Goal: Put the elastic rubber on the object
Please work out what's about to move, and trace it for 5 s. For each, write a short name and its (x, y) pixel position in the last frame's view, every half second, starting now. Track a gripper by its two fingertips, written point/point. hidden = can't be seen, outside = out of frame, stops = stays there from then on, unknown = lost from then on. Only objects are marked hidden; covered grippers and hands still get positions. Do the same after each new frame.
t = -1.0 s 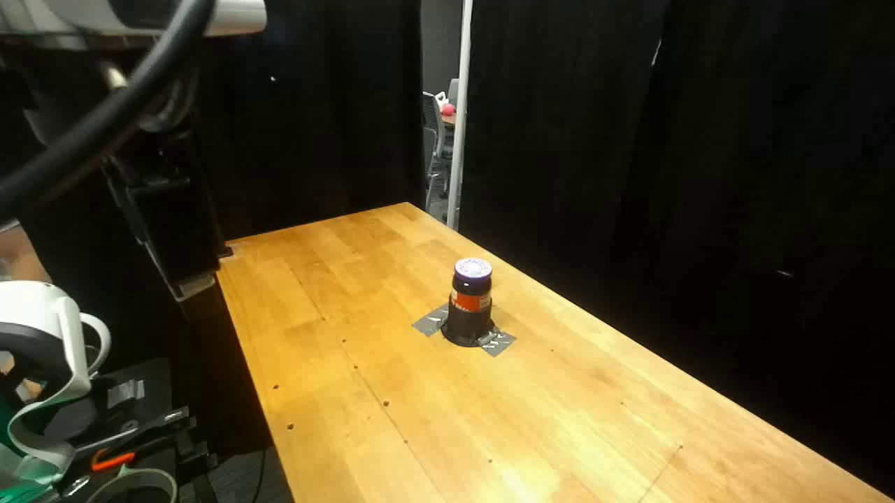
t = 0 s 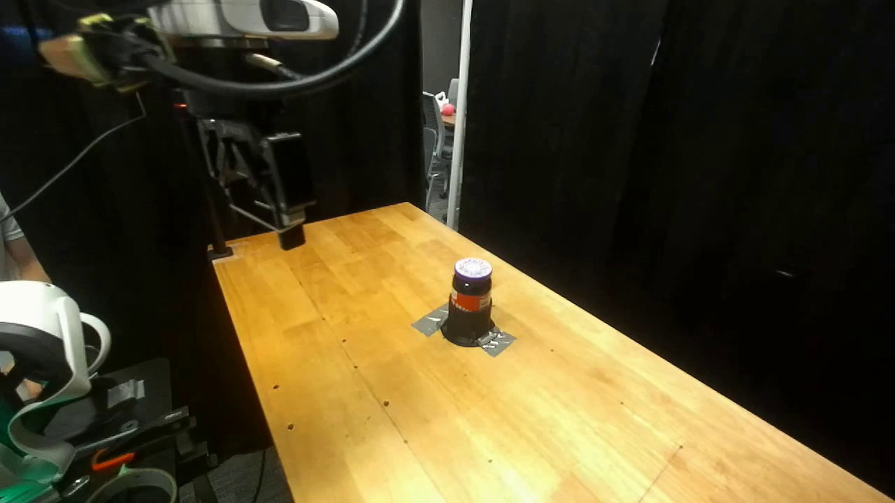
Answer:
thin pale rubber band: (266, 219) (370, 209) (445, 226) (471, 242) (486, 257) (485, 269) (485, 275) (484, 279) (480, 281) (470, 284) (462, 288)
gripper: (292, 246)/(249, 223) (398, 229)/(357, 213) (464, 243)/(428, 226) (501, 264)/(464, 245) (506, 275)/(469, 256) (503, 291)/(466, 270) (502, 295)/(467, 274) (502, 301)/(468, 278) (499, 304)/(465, 279) (486, 305)/(453, 277) (471, 313)/(435, 283)

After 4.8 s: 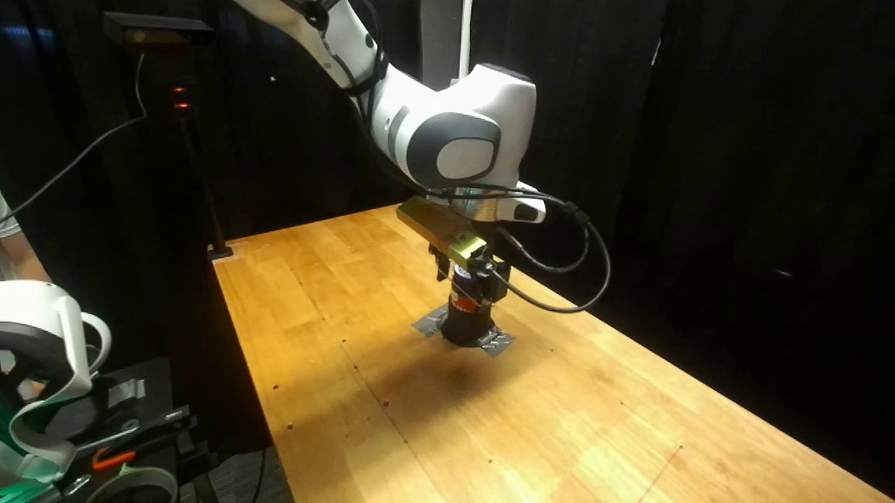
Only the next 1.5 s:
gripper: (478, 310)/(443, 281) (456, 314)/(425, 291) (439, 294)/(430, 289) (431, 253)/(427, 251)

